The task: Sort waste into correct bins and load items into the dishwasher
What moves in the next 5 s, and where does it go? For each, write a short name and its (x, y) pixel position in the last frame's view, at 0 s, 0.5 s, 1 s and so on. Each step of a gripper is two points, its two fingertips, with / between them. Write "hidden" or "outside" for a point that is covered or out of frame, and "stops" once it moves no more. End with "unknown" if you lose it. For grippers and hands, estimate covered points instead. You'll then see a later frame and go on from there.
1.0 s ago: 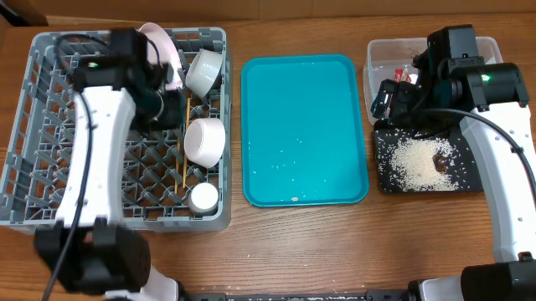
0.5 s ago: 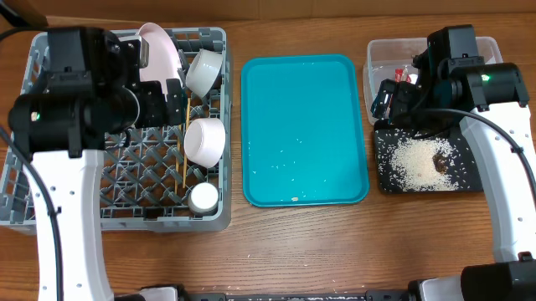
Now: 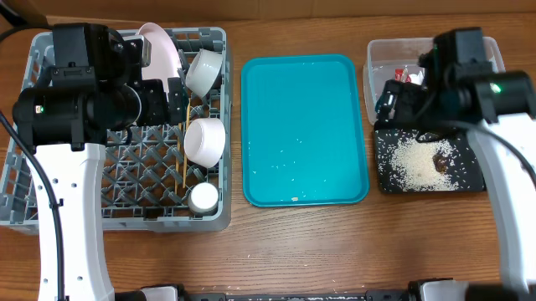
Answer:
robot's left gripper: (138, 105)/(186, 99) (138, 105)/(187, 99) (138, 105)/(187, 99) (138, 105)/(187, 99) (138, 105)/(187, 99) (138, 105)/(187, 99) (116, 98)/(172, 97) (95, 143)/(158, 145) (119, 167)/(174, 167) (124, 167)/(177, 167) (129, 168)/(180, 168)
robot's right gripper: (380, 107)/(425, 119) (417, 104)/(466, 110) (390, 162)/(431, 161) (388, 169)/(428, 168) stops

